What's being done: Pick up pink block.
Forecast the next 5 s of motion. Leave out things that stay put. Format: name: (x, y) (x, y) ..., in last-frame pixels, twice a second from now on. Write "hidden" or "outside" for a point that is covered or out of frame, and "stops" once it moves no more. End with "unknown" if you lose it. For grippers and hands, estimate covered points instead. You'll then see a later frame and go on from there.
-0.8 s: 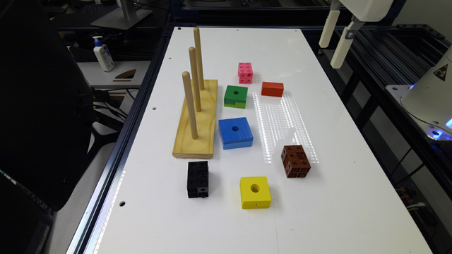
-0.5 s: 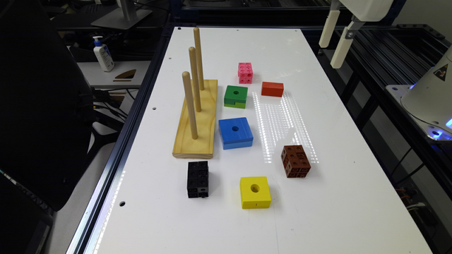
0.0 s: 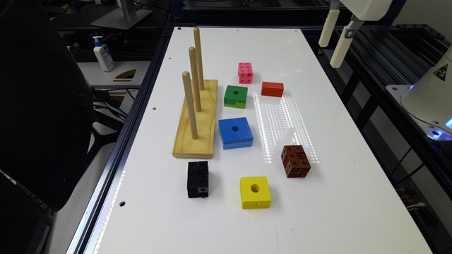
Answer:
gripper: (328, 52) (325, 48) (321, 44) (308, 41) (290, 41) (280, 38) (271, 34) (257, 30) (255, 29) (253, 43) (252, 54)

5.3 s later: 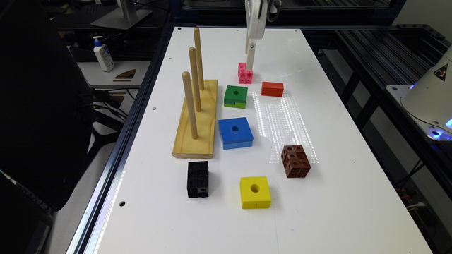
pink block: (245, 73) (245, 73) (245, 73) (245, 73) (245, 74) (246, 75) (246, 75) (246, 72) (247, 56) (249, 43) (250, 32)
gripper: (249, 59) (248, 61) (249, 67) (247, 71) (245, 73) (243, 78) (243, 78) (242, 76) (243, 63) (244, 52) (247, 39)

